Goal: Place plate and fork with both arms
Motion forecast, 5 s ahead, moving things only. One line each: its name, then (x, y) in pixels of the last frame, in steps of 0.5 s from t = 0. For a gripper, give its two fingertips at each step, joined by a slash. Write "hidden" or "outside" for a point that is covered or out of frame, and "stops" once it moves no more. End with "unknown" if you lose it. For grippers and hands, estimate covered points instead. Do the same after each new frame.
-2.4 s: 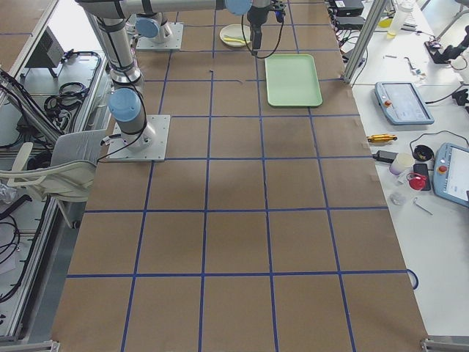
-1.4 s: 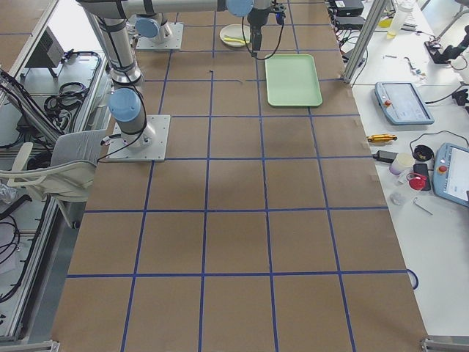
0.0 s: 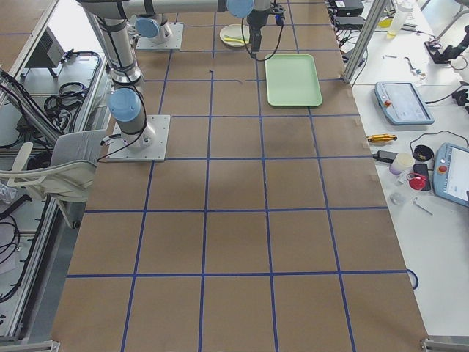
white round plate: (235, 35) (235, 35) (235, 35) (235, 35) (235, 35) (235, 35) (235, 35) (235, 35) (239, 33) (248, 30) (263, 28)
yellow plastic fork: (236, 40) (236, 40) (236, 40) (236, 40) (236, 40) (236, 40) (236, 40) (236, 40) (240, 38) (248, 34) (264, 33)
pale green spoon: (234, 33) (234, 33) (234, 33) (234, 33) (234, 33) (234, 33) (234, 33) (234, 33) (238, 31) (246, 28) (262, 25)
robot's left gripper: outside/(246, 2) outside/(246, 2) outside/(246, 3) outside/(248, 0) outside/(240, 3) (235, 11)/(235, 17) (234, 20)/(234, 25) (233, 23)/(233, 27) (236, 23)/(236, 23) (243, 16)/(244, 16) (257, 17)/(257, 17)

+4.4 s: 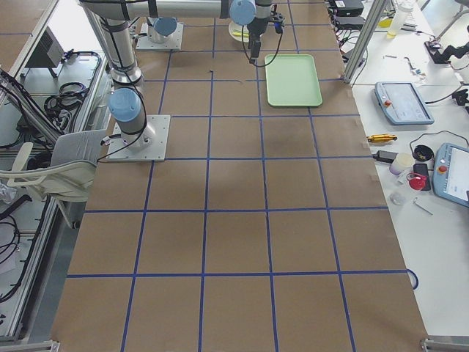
white round plate: (245, 30) (261, 27) (281, 42) (289, 62) (292, 72) (293, 75) stops
yellow plastic fork: (245, 34) (261, 32) (281, 47) (289, 68) (291, 78) (292, 81) stops
pale green spoon: (244, 28) (259, 25) (279, 39) (286, 59) (290, 69) (291, 72) stops
robot's left gripper: (243, 17)/(243, 17) (255, 15)/(255, 16) (274, 33)/(274, 34) (283, 53)/(283, 54) (284, 63)/(284, 63) (285, 65)/(286, 65) (286, 55)/(289, 58) (274, 29)/(276, 38) (257, 8)/(258, 18) (249, 2)/(250, 12) (248, 3)/(249, 13)
robot's right gripper: (250, 50)/(252, 63) (250, 50)/(252, 64) (250, 50)/(252, 64) (250, 50)/(251, 63) (250, 50)/(251, 63) (250, 50)/(251, 63) (256, 49)/(258, 63) (268, 49)/(269, 64) (280, 57)/(280, 71) (287, 69)/(287, 78) (289, 74)/(289, 82)

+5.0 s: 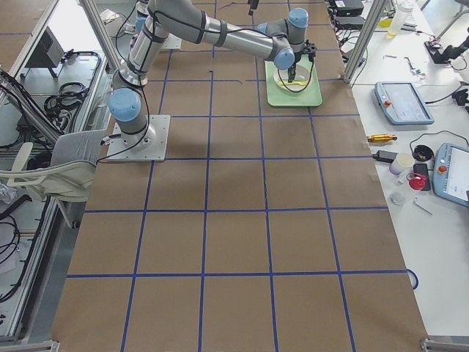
yellow plastic fork: (293, 83) (293, 83) (293, 83) (293, 83) (293, 83) (293, 83) (294, 82) (298, 75) (299, 78) (298, 88) (296, 93)
robot's right gripper: (289, 74)/(289, 82) (291, 76)/(291, 85) (290, 77)/(290, 84) (288, 79)/(288, 86) (288, 80)/(288, 87) (287, 82)/(287, 87) (288, 82)/(288, 84) (292, 74)/(292, 75) (293, 80)/(293, 82) (289, 89)/(289, 90) (288, 92)/(288, 95)

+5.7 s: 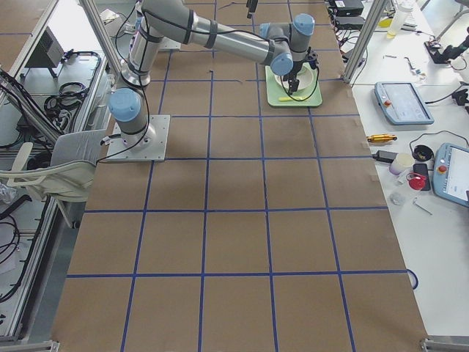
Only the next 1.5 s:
robot's left gripper: (246, 6)/(248, 16) (248, 2)/(250, 12) outside/(255, 3) outside/(254, 2)
robot's right gripper: (284, 81)/(289, 94) (271, 58)/(276, 72) (261, 43)/(264, 58) (255, 43)/(257, 58)

